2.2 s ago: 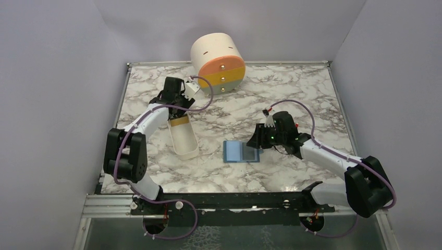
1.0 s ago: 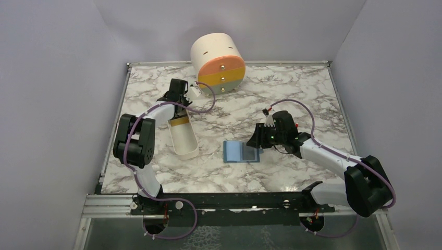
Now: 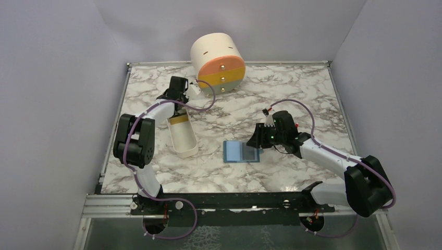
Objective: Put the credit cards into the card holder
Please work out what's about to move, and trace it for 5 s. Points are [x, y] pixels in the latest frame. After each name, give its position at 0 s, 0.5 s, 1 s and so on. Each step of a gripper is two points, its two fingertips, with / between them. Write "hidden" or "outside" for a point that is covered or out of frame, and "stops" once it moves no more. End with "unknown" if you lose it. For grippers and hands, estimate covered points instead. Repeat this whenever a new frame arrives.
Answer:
white oblong card tray: [181, 128] [180, 119] [179, 119] [178, 117] stops
black credit card: hidden hidden hidden hidden [223, 127] [232, 141] [236, 150] stops
robot's left gripper: [169, 101]/[170, 102] [170, 102]/[170, 102] [176, 98]/[176, 98] [196, 100]/[196, 100] [215, 125]/[215, 125] [229, 143]/[229, 143] [234, 152]/[234, 152] stops
robot's right gripper: [247, 143]/[253, 143] [247, 144]/[252, 143] [248, 143]/[254, 143] [251, 139]/[257, 139] [256, 145]/[262, 144] [256, 146]/[261, 146] stops

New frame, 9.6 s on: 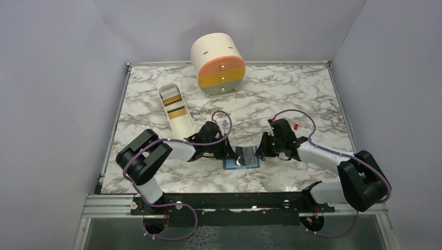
black credit card: [242, 156] [242, 156] [243, 155] [242, 157] [243, 157] [246, 157] [250, 157] [250, 157] [252, 156] [249, 150] [249, 149]
robot's left gripper: [237, 157]/[237, 157] [238, 157]/[238, 157] [238, 156]/[238, 156] [238, 158]/[238, 158] [238, 158]/[238, 158] [243, 159]/[243, 159] [243, 157]/[247, 156] [242, 155]/[247, 154] [248, 154]/[252, 154] [241, 145]/[257, 145] [228, 121]/[247, 125]
robot's right gripper: [256, 154]/[258, 154] [257, 154]/[259, 155] [257, 155]/[261, 156] [259, 159]/[261, 160] [259, 160]/[261, 160] [259, 160]/[260, 160] [259, 158]/[260, 158] [259, 157]/[260, 157] [258, 156]/[260, 157] [255, 147]/[258, 148] [257, 142]/[263, 142]

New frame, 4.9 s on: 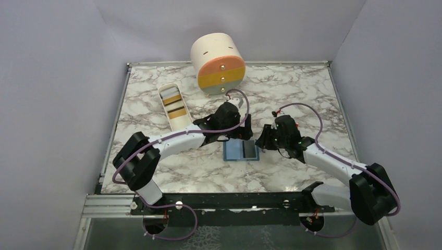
robot's left gripper: [234, 131]/[251, 134] [198, 107]/[217, 115] [172, 89]/[186, 96] [159, 84]/[169, 91] [166, 90]/[174, 98] [166, 92]/[172, 99] [166, 93]/[171, 98] [167, 94]/[169, 97] [168, 94]/[168, 94] [171, 87]/[171, 87] [197, 104]/[197, 104]
robot's right gripper: [256, 143]/[261, 143] [254, 142]/[263, 141] [252, 145]/[261, 145] [253, 146]/[261, 146] [252, 145]/[261, 145] [251, 147]/[260, 147] [250, 147]/[258, 147] [250, 147]/[258, 147] [250, 147]/[258, 147] [250, 140]/[258, 139] [248, 127]/[254, 126]

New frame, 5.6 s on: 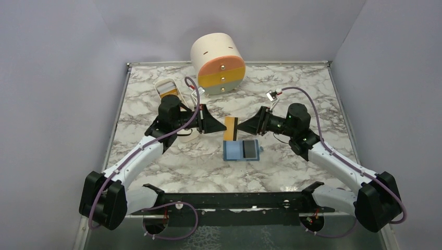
gold credit card with black stripe: [231, 128] [233, 131] [239, 136] [244, 141] [244, 145] [244, 144] [244, 146] [244, 148] stops
robot's left gripper: [226, 127]/[226, 127] [228, 127]/[230, 128] [221, 126]/[228, 128] [218, 135]/[222, 135] [226, 146]/[226, 146] [227, 153]/[227, 153] stops
robot's right gripper: [237, 126]/[240, 126] [238, 129]/[238, 129] [244, 134]/[244, 134] [249, 139]/[250, 139] [247, 143]/[248, 143] [247, 141]/[248, 141] [247, 144]/[248, 144] [247, 147]/[247, 147] [246, 148]/[248, 149] [247, 147]/[252, 148] [247, 147]/[251, 148]

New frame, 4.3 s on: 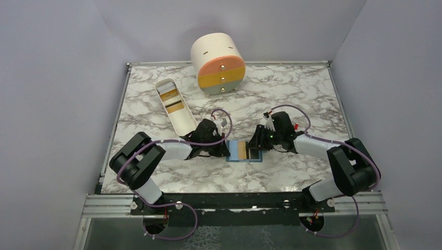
robot's left gripper: [230, 154]/[230, 154] [230, 154]/[230, 154] [230, 154]/[230, 154] [231, 155]/[231, 155] [227, 153]/[231, 154] [223, 151]/[233, 152] [226, 150]/[236, 151] [227, 151]/[237, 151] [230, 147]/[239, 147] [239, 148]/[248, 149] [243, 152]/[248, 152]
robot's right gripper: [247, 146]/[252, 148] [247, 147]/[252, 148] [244, 147]/[248, 148] [240, 149]/[244, 150] [244, 146]/[249, 146] [257, 140]/[264, 140] [262, 147]/[268, 147] [264, 151]/[266, 151] [258, 150]/[260, 150] [251, 151]/[252, 151] [251, 151]/[252, 151]

